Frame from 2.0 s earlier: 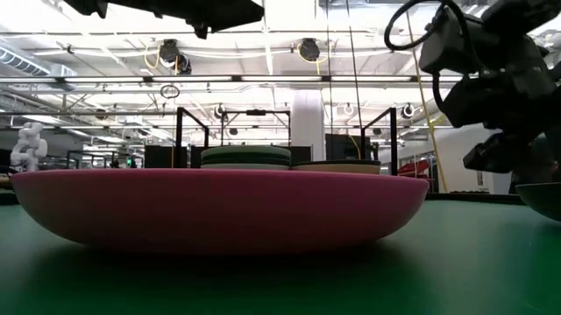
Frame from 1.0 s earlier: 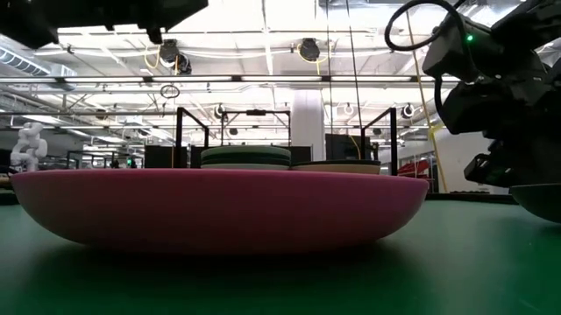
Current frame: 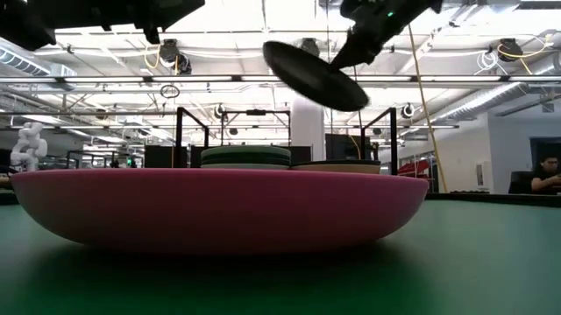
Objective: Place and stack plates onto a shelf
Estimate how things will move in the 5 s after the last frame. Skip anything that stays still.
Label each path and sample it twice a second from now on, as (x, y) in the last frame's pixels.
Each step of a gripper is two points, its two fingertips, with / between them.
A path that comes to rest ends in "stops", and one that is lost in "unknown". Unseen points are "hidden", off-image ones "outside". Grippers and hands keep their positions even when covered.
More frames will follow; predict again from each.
black plate: (316, 76) (320, 129) (333, 149) (337, 164) stops
robot's left gripper: outside outside (206, 4)/outside (206, 6)/(206, 0) (206, 5)/outside (215, 9)/(214, 5) (223, 39)/(215, 38) (216, 34)/(201, 34) (188, 67)/(167, 66) (132, 103)/(96, 103) (49, 124)/outside
robot's right gripper: (335, 67)/(335, 67) (332, 117)/(332, 117) (343, 118)/(343, 118) (342, 121)/(342, 120) (332, 85)/(332, 84) (350, 35)/(348, 37) (370, 36)/(367, 38) (375, 25)/(372, 28) (373, 16)/(370, 19) stops

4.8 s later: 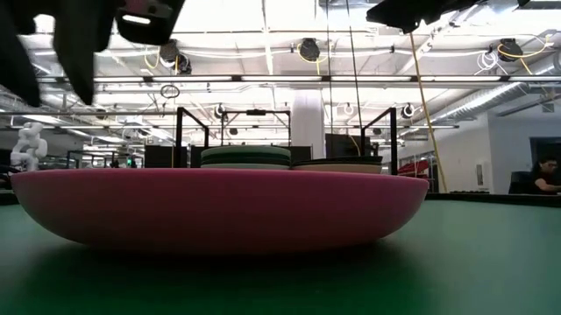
pink plate: (220, 210) (218, 210) (259, 103) (292, 53) (312, 92) (327, 130) (339, 141) (338, 147) (337, 156) stops
robot's left gripper: (83, 96)/(35, 96) (43, 199)/outside (129, 168)/(124, 169) (258, 51)/(258, 51) (291, 108)/(290, 109) (306, 136)/(306, 136) (319, 133)/(316, 136) (323, 128)/(318, 137) (323, 107)/(317, 118) (268, 10)/(268, 10) outside
robot's right gripper: (372, 14)/(370, 18) (372, 12)/(369, 16) (372, 12)/(369, 15) outside outside outside outside outside outside outside outside

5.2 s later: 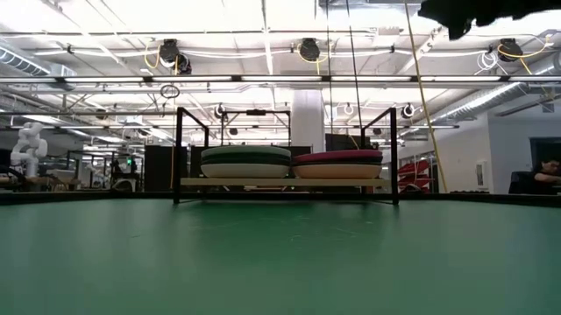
robot's left gripper: outside outside outside (130, 28)/(130, 28) (130, 31)/(130, 31) stops
robot's right gripper: (423, 4)/(419, 9) (432, 34)/(427, 39) (447, 27)/(442, 32) (443, 58)/(438, 61) (438, 66)/(433, 70) (437, 74)/(433, 78) stops

